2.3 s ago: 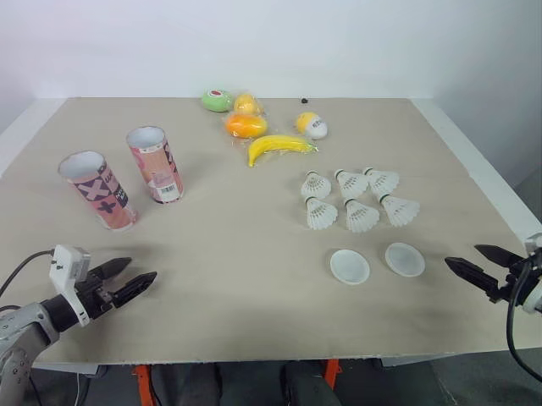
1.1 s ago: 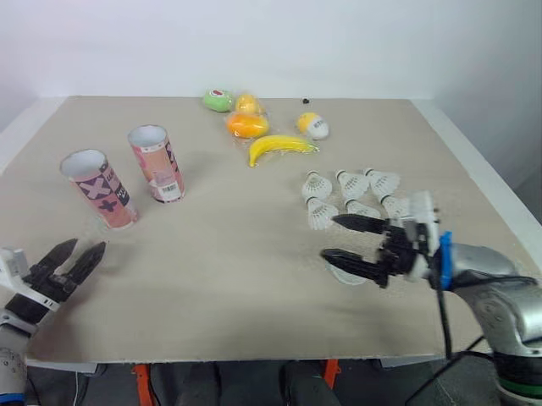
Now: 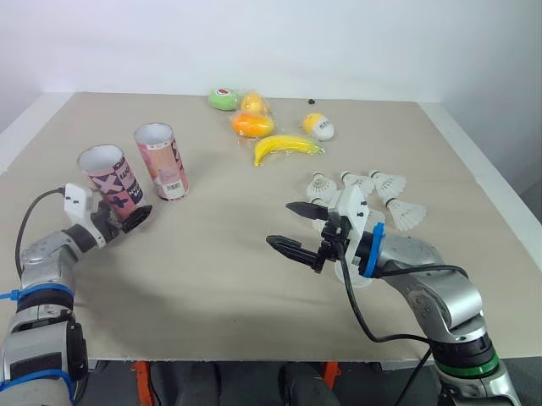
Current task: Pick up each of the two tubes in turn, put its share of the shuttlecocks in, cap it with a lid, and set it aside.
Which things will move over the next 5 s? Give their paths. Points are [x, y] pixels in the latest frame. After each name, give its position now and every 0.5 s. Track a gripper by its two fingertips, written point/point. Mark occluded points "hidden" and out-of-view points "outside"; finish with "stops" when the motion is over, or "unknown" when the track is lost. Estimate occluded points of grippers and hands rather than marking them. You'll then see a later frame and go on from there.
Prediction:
pink tube with navy pattern: [114, 183] [123, 181] [124, 182] [122, 189] [123, 191] [124, 192] [130, 198] [147, 223] [155, 240] [154, 244] [157, 245]
white shuttlecock: [325, 214] [325, 214] [325, 214] [325, 214] [325, 214] [325, 214] [326, 214] [321, 213] [318, 213] [318, 214] [299, 207]
left gripper: [121, 196]/[152, 206] [128, 192]/[158, 200] [130, 191]/[157, 200] [131, 198]/[157, 208] [134, 200]/[160, 212] [135, 201]/[162, 215] [141, 208]/[162, 222] [149, 234]/[158, 253] [151, 250]/[153, 272] [150, 253]/[150, 277] [152, 254]/[152, 278]
right gripper: [285, 206]/[266, 239] [287, 206]/[267, 240] [287, 207]/[268, 242] [287, 211]/[268, 245] [288, 211]/[269, 246] [289, 211]/[269, 246] [295, 216]/[276, 250] [308, 223]/[284, 247] [313, 221]/[288, 238] [311, 216]/[288, 228] [297, 209]/[279, 219]

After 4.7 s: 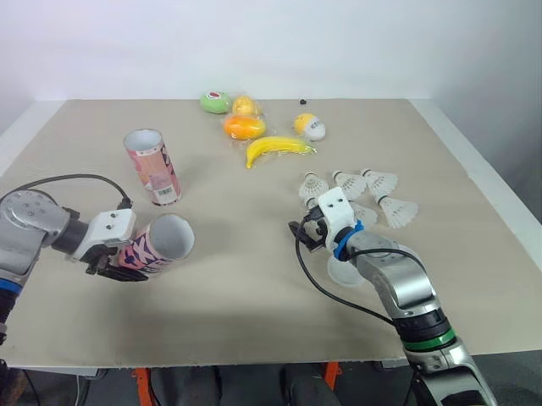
pink tube with navy pattern: [154, 245] [159, 245] [164, 245] [169, 243] [183, 242] [186, 242] stops
white shuttlecock: [318, 214] [287, 203] [255, 191] [216, 200] [200, 227] hidden hidden hidden hidden hidden hidden
white shuttlecock: [313, 186] hidden hidden hidden hidden hidden hidden hidden [307, 189] [260, 191] [230, 203]
white shuttlecock: [358, 216] hidden hidden [370, 221] hidden [370, 221] hidden hidden hidden [371, 221] [372, 221]
round white plastic lid: [347, 268] [351, 269] [354, 270] [358, 272] stops
left gripper: [149, 255]/[149, 278] [153, 254]/[154, 278] [158, 254]/[158, 277] [163, 252]/[164, 276] [176, 251]/[179, 278] [180, 251]/[182, 278] stops
right gripper: [311, 213]/[289, 224] [287, 206]/[273, 216] [264, 198]/[257, 207] [230, 206]/[227, 215] [212, 216]/[217, 241] [264, 184]/[252, 212] [292, 180]/[277, 200] [309, 184]/[298, 197] [302, 190]/[294, 198] [260, 197]/[254, 205] [272, 204]/[263, 217]

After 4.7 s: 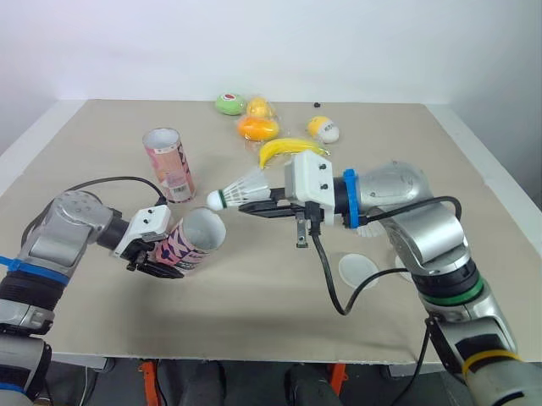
pink tube with navy pattern: [189, 241] [190, 241] [191, 242] [193, 241] [195, 241] stops
white shuttlecock: [240, 192] [223, 211] [205, 230] [199, 237] [201, 236] [202, 235] [204, 235] hidden hidden hidden hidden
white shuttlecock: [371, 221] [372, 221] [374, 222] [375, 222] [377, 222] [376, 218] [319, 211] [242, 219] [211, 229] [208, 231] [206, 231]
round white plastic lid: [358, 272] [360, 273] [362, 274] [363, 274] [365, 275] [366, 275] [368, 275] stops
left gripper: [182, 250]/[185, 277] [183, 250]/[186, 277] [184, 250]/[187, 277] [186, 250]/[188, 277] [188, 249]/[191, 275] [189, 249]/[191, 275] stops
right gripper: [243, 200]/[238, 208] [291, 207]/[280, 223] [340, 214]/[321, 238] [364, 220]/[342, 240] [372, 224]/[349, 235] [375, 222]/[361, 226] [326, 219]/[320, 225] [255, 222]/[255, 234] [220, 204]/[224, 227] [211, 223]/[214, 233] [210, 224]/[213, 229]

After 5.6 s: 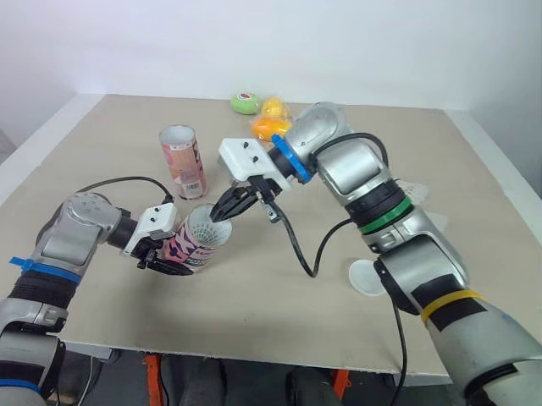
pink tube with navy pattern: [196, 239] [215, 223] [248, 222] [268, 230] [279, 238] stops
white shuttlecock: [205, 230] [219, 211] [248, 204] [268, 214] [281, 224] stops
round white plastic lid: [369, 277] [370, 280] [369, 277] [369, 277] [370, 277] [370, 277] [369, 276] [360, 274] [345, 268] [331, 245] [308, 204]
left gripper: [191, 247]/[193, 273] [219, 232]/[221, 260] [262, 232]/[266, 259] [278, 238]/[281, 268] [285, 243]/[287, 277] [285, 244]/[287, 274] [285, 245]/[287, 271] stops
right gripper: [210, 216]/[213, 221] [286, 204]/[288, 213] [342, 227]/[348, 259] [355, 238]/[362, 274] [359, 242]/[364, 277] [355, 244]/[359, 279] [350, 250]/[353, 275] [345, 253]/[346, 265] [338, 247]/[338, 253] [324, 223]/[324, 229] [296, 180]/[296, 187]

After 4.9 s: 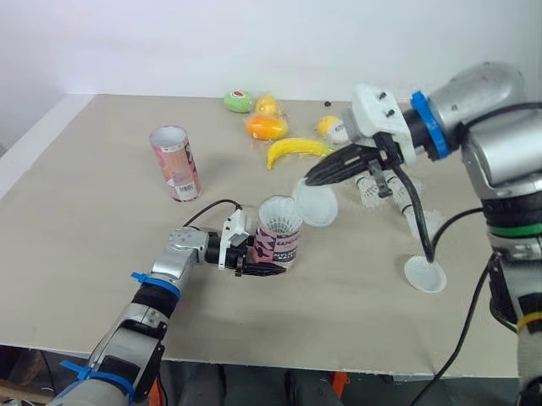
round white plastic lid: [315, 202] [289, 207] [283, 210] [286, 213] [285, 214] [284, 216] [283, 217] [283, 218] [284, 220] [284, 221] [279, 225]
left gripper: [285, 244]/[286, 270] [285, 244]/[288, 270] [286, 244]/[288, 270] [286, 244]/[288, 270] [285, 246]/[287, 271] [285, 247]/[286, 273] [285, 248]/[287, 274] [285, 249]/[287, 275] [286, 250]/[288, 276] [287, 250]/[289, 278] [284, 251]/[283, 288]
right gripper: [305, 177]/[305, 184] [272, 188]/[274, 195] [268, 191]/[271, 198] [271, 190]/[277, 202] [266, 183]/[278, 208] [262, 181]/[278, 213] [266, 197]/[276, 217] [269, 213]/[274, 221] [278, 204]/[284, 218] [288, 189]/[297, 214] [319, 195]/[320, 239]

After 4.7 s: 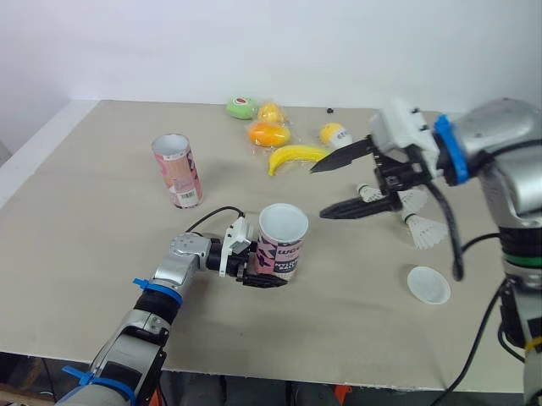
pink tube with navy pattern: [280, 244] [274, 249] [275, 250] [276, 250] [275, 250] [285, 241] [395, 223] [506, 206] [511, 210] [501, 202] [510, 214]
round white plastic lid: [284, 222] [275, 227] [277, 228] [278, 228] [277, 228] [289, 217] [412, 195] [535, 173] [540, 179] [532, 175] [540, 184]
left gripper: [287, 249]/[288, 282] [282, 253]/[279, 291] [244, 244]/[242, 277] [250, 239]/[245, 276] [222, 230]/[219, 267] [223, 224]/[224, 262] [244, 217]/[247, 255] [265, 211]/[271, 249] [268, 210]/[274, 248] [226, 221]/[239, 245] [167, 217]/[193, 226]
right gripper: [309, 172]/[319, 214] [325, 211]/[321, 256] [309, 242]/[301, 283] [284, 234]/[270, 274] [278, 233]/[263, 276] [288, 233]/[273, 259] [397, 215]/[381, 232] [506, 197]/[489, 206] [510, 218]/[473, 243] [473, 231]/[440, 248] [340, 209]/[314, 235]

